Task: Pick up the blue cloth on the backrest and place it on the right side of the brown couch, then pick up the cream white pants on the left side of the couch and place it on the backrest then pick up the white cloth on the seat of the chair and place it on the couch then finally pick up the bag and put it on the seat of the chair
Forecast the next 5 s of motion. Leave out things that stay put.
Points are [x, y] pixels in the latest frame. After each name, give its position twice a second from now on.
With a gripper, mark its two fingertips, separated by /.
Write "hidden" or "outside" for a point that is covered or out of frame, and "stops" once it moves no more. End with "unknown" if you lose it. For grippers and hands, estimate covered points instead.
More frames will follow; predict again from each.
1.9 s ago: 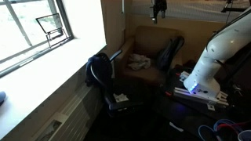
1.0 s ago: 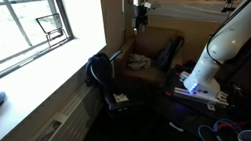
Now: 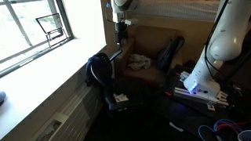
dark blue cloth: [97, 70] [97, 70] [97, 70] [97, 70] [97, 70] [97, 70] [98, 69] [100, 67] [115, 56] [124, 52] [130, 51]
white cloth: [120, 99] [120, 99] [120, 99] [120, 99] [120, 99] [120, 99] [119, 99] [118, 99] [116, 99] stops
gripper: [125, 45]/[120, 48] [117, 48]/[112, 53] [114, 51]/[109, 55] [109, 53]/[103, 58] [108, 55]/[102, 60] [102, 57]/[96, 62] [100, 59]/[97, 61] [103, 57]/[103, 58] [115, 40]/[115, 40] [126, 32]/[125, 32] [135, 29]/[134, 29]

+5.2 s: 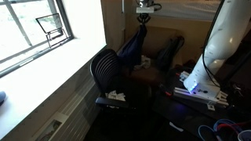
dark blue cloth: [132, 51] [147, 49] [156, 48] [162, 46] [161, 47] [161, 50] [156, 55] stops
gripper: [144, 27]/[143, 27] [157, 25]/[157, 25] [162, 21]/[162, 21] [171, 18]/[170, 18] [167, 19]/[167, 18] [169, 23]/[169, 21] [166, 23]/[164, 20] [155, 24]/[151, 19] [153, 27]/[149, 22] [146, 39]/[140, 36] [147, 40]/[140, 38]

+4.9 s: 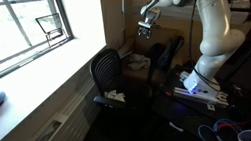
gripper: [146, 40]/[140, 37] [146, 52]/[139, 52] [147, 53]/[140, 54] [149, 62]/[144, 61] [148, 62]/[143, 60] [147, 63]/[143, 60] [145, 62]/[141, 59] [145, 63]/[142, 61] [146, 63]/[144, 62] [145, 61]/[145, 61] [147, 52]/[147, 52]

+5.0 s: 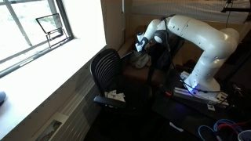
cream white pants: [140, 60] [144, 51] [150, 47] [156, 43] [144, 29] [132, 27] [127, 33] [100, 43] [98, 46] [98, 52] [98, 59]
gripper: [147, 52]/[147, 52] [155, 33]/[155, 33] [165, 22]/[165, 22] [160, 16]/[160, 16] outside outside [118, 5]/[118, 5] [97, 13]/[97, 13] [91, 15]/[91, 15] [95, 32]/[93, 31] [97, 32]/[94, 31]

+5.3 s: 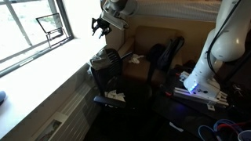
gripper: [98, 37]/[93, 35] [118, 55]/[108, 53] [124, 56]/[113, 55] [125, 73]/[116, 78] [124, 74]/[115, 80] [121, 82]/[111, 87] [125, 87]/[116, 92] [125, 89]/[116, 93] [125, 90]/[117, 93] [121, 90]/[113, 92] [120, 91]/[111, 94]

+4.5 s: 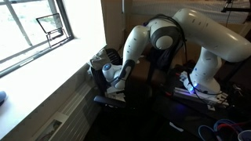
white cloth: [115, 97] [115, 97] [115, 97] [115, 97] [115, 97] [117, 96] [119, 95] [122, 93] [128, 92] [134, 90] [140, 82]
gripper: [121, 90]/[113, 92] [120, 92]/[111, 95] [121, 93]/[113, 97] [122, 94]/[115, 99] [122, 95]/[115, 99] [120, 96]/[117, 98] [120, 95]/[120, 95] [128, 85]/[128, 85] [136, 81]/[135, 81] [142, 79]/[141, 79] [143, 68]/[143, 68]

